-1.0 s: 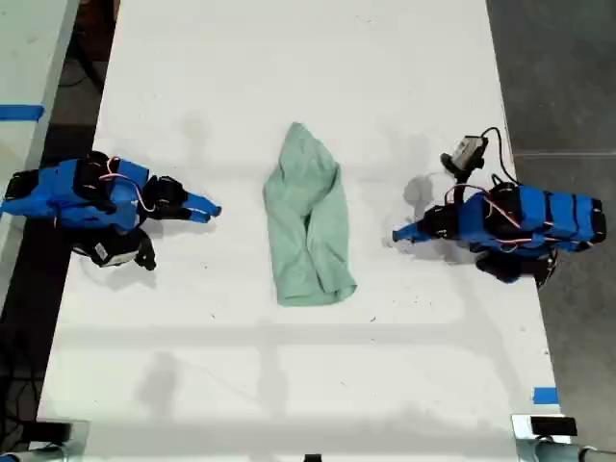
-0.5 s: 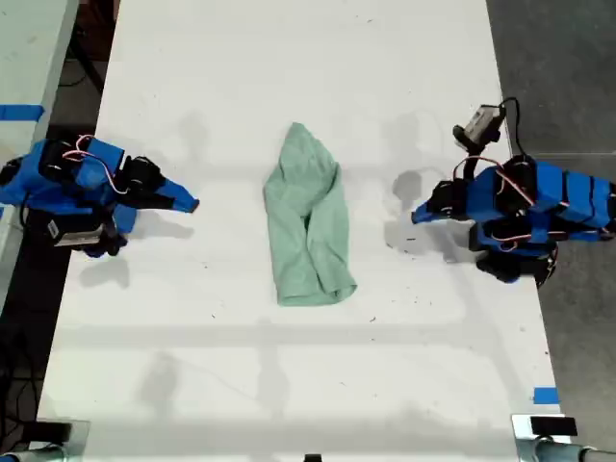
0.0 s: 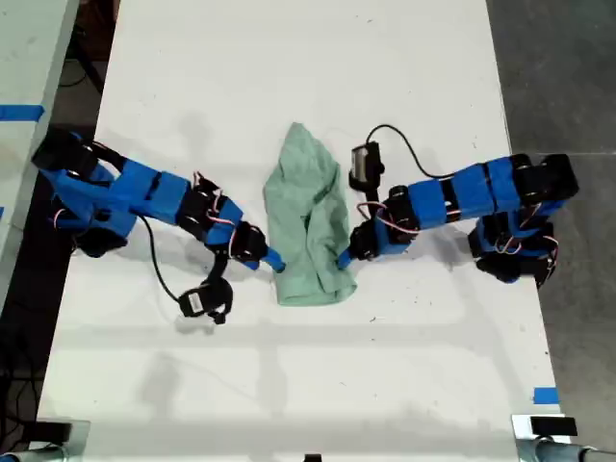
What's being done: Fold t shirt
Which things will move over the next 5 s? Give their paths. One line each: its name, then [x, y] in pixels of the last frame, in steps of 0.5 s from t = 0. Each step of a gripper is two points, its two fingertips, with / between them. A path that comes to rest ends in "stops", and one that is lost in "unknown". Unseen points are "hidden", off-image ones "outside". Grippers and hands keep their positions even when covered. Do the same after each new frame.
green cloth t-shirt: [308, 222] [308, 222] [307, 206] [305, 190] stops
robot's left gripper: [266, 268]/[279, 269] [285, 292]/[292, 293] [285, 279]/[286, 279] [279, 166]/[283, 165] [241, 87]/[243, 85] [170, 206]/[171, 206] [188, 262]/[189, 261] [202, 247]/[204, 249] stops
robot's right gripper: [361, 255]/[381, 251] [350, 276]/[361, 273] [317, 251]/[319, 251] [315, 152]/[321, 152] [377, 93]/[381, 94] [399, 200]/[401, 200] [410, 255]/[411, 255] [416, 263]/[422, 261] stops

